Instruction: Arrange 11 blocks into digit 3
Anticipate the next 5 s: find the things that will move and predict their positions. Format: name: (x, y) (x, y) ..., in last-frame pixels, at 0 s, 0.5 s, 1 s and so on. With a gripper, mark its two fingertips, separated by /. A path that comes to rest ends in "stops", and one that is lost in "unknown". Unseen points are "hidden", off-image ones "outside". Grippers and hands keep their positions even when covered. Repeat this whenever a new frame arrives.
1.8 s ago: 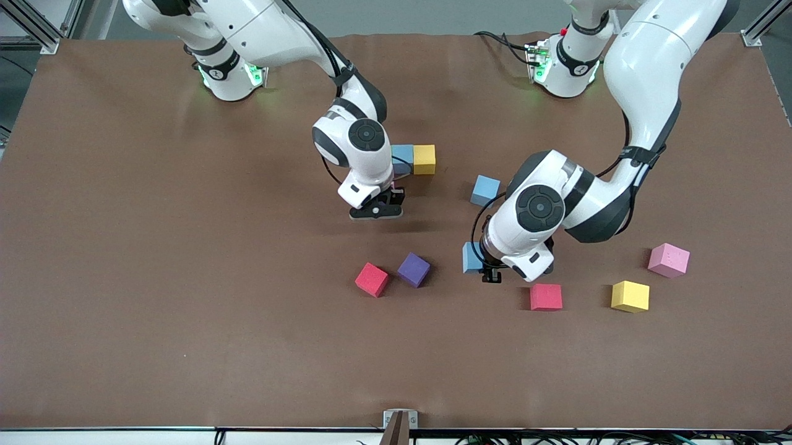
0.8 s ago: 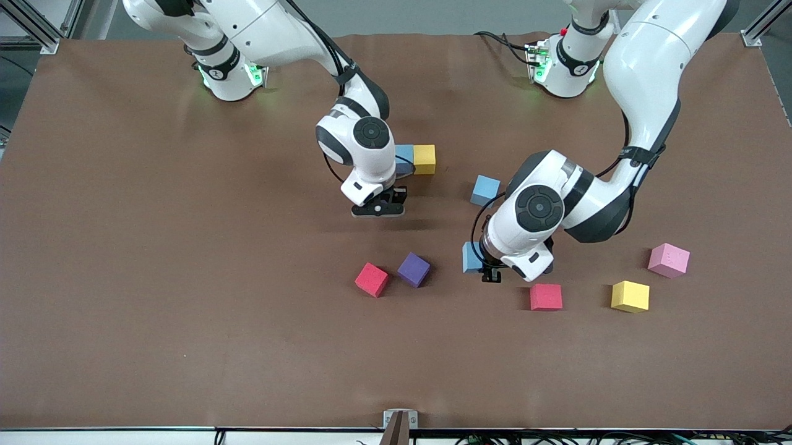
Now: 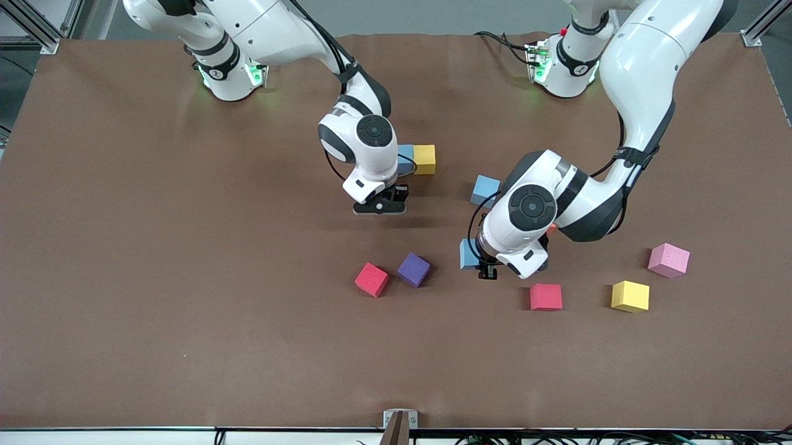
blue cube: (471, 253) (464, 251) (458, 245) (453, 238) (441, 228) (425, 217) (417, 211) hidden hidden hidden (406, 203)
robot's left gripper: (480, 267)/(480, 244) (472, 263)/(471, 240) (465, 257)/(463, 235) (463, 249)/(459, 228) (448, 236)/(444, 216) (432, 226)/(429, 207) (421, 220)/(420, 202) (412, 216)/(411, 198) (411, 213)/(410, 195) (411, 213)/(411, 193) (422, 221)/(421, 192)
robot's right gripper: (373, 206)/(391, 206) (373, 206)/(391, 205) (369, 205)/(394, 205) (364, 206)/(395, 206) (342, 220)/(376, 225) (289, 241)/(324, 251) (314, 248)/(346, 265) (372, 252)/(402, 270) (390, 259)/(417, 278) (396, 263)/(422, 282) (398, 266)/(418, 280)

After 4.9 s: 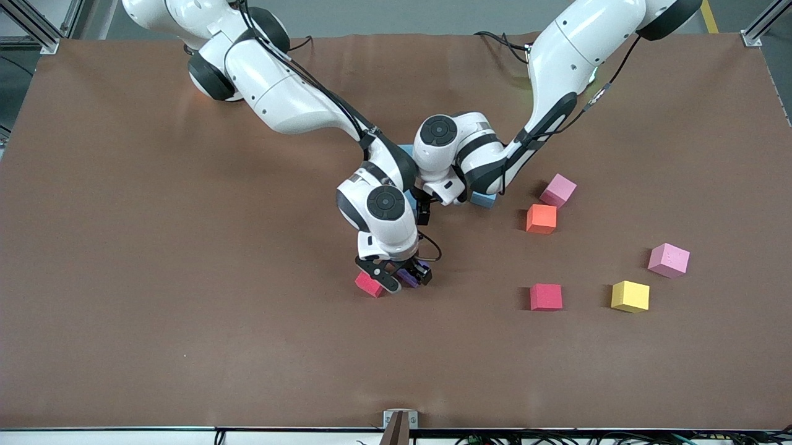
purple cube: (408, 269) (405, 267) (400, 263) (395, 259) (387, 251) (375, 239) (377, 231) (380, 225) stops
robot's left gripper: (420, 220)/(419, 191) (431, 232)/(432, 202) (445, 248)/(446, 217) (464, 261)/(465, 229) (476, 269)/(478, 237) (481, 266)/(485, 234) (488, 266)/(491, 233) (489, 256)/(495, 224) (487, 229)/(493, 197) (485, 209)/(490, 179) (485, 200)/(492, 172)
robot's right gripper: (397, 264)/(420, 281) (397, 266)/(412, 276) (395, 263)/(413, 271) (392, 263)/(410, 267) (381, 258)/(399, 261) (365, 246)/(384, 247) (369, 239)/(387, 239) (374, 234)/(391, 234) stops

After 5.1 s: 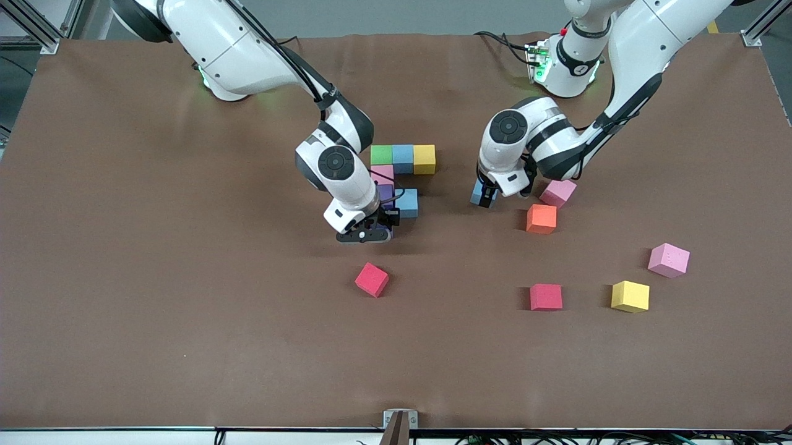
blue cube: (485, 190) (485, 193) (486, 217) (488, 242) (476, 240) (467, 237) (452, 232) (447, 226) (442, 210) (435, 205) (430, 203)
robot's left gripper: (485, 200)/(492, 172) (486, 201)/(490, 184) (489, 226)/(492, 209) (492, 250)/(493, 232) (479, 248)/(482, 230) (471, 244)/(474, 226) (454, 239)/(456, 221) (450, 232)/(448, 214) (445, 215)/(444, 198) (437, 213)/(436, 196) (433, 208)/(432, 192)
robot's right gripper: (372, 230)/(389, 229) (372, 229)/(389, 228) (371, 228)/(389, 227) (372, 227)/(389, 226) (372, 227)/(389, 226) (366, 225)/(394, 224) (365, 226)/(397, 226) (326, 237)/(360, 242) (281, 255)/(313, 266) (301, 252)/(334, 267) (324, 261)/(355, 278)

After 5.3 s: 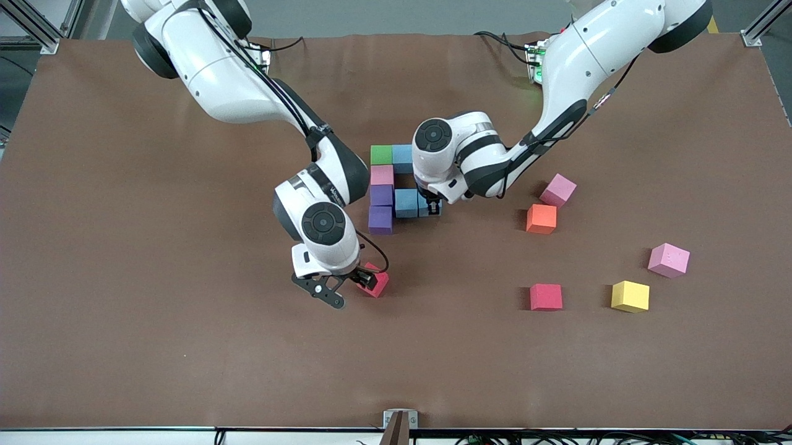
red cube: (371, 279) (371, 279) (371, 280) (370, 281) (370, 278) (374, 268) (377, 256) (379, 248) (379, 243) stops
robot's left gripper: (433, 209)/(431, 192) (432, 210)/(431, 193) (432, 210)/(431, 193) (430, 209)/(429, 193) (430, 210)/(429, 192) (432, 219)/(430, 189) (435, 223)/(433, 193) (460, 238)/(455, 206) (479, 258)/(477, 223) (516, 279)/(523, 243) (547, 297)/(569, 268)
robot's right gripper: (334, 267)/(364, 285) (353, 269)/(381, 287) (359, 270)/(384, 286) (361, 276)/(378, 285) (360, 279)/(380, 282) (363, 266)/(383, 267) (366, 261)/(386, 260) (368, 252)/(387, 251) (368, 249)/(387, 248) stops

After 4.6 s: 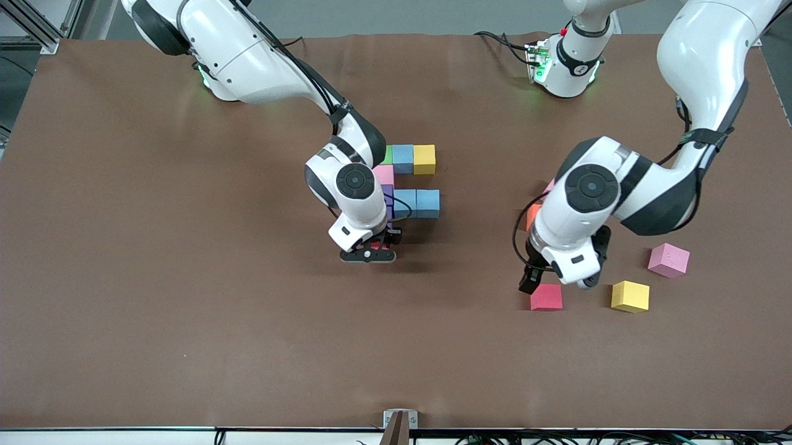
red cube: (546, 297) (546, 297) (546, 297) (546, 297) (546, 297) (546, 297) (526, 289) (496, 278) (465, 265) (440, 258) (422, 253)
robot's left gripper: (525, 284)/(537, 249) (554, 300)/(581, 276) (553, 311)/(586, 302) (535, 307)/(568, 304) (532, 304)/(565, 302) (534, 298)/(561, 296) (519, 294)/(539, 286) (491, 283)/(507, 270) (457, 269)/(468, 251) (436, 265)/(437, 245) (423, 265)/(422, 245)
robot's right gripper: (367, 246)/(387, 246) (369, 243)/(388, 243) (370, 241)/(389, 242) (370, 241)/(389, 241) (370, 240)/(389, 241) (362, 236)/(395, 237) (329, 240)/(366, 244) (229, 250)/(270, 255) (167, 235)/(212, 239) (108, 216)/(154, 216) (75, 199)/(124, 199)

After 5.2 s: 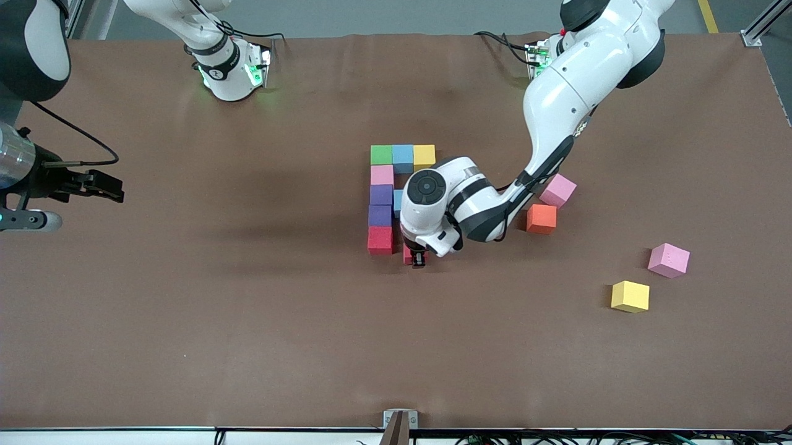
robot's left gripper: (416, 260)/(414, 241) (408, 256)/(405, 237) (405, 256)/(403, 237) (405, 255)/(403, 236) (405, 255)/(403, 236) (405, 253)/(404, 234) (404, 253)/(403, 234) (404, 253)/(405, 229) (404, 258)/(404, 228) (410, 264)/(411, 231) (448, 281)/(451, 245)
robot's right gripper: (69, 197)/(119, 198) (57, 197)/(108, 198) (63, 185)/(113, 185) (56, 179)/(105, 180) (60, 182)/(108, 183) (51, 173)/(102, 173) (50, 144)/(101, 144) (47, 138)/(99, 138) (43, 129)/(96, 128) stops

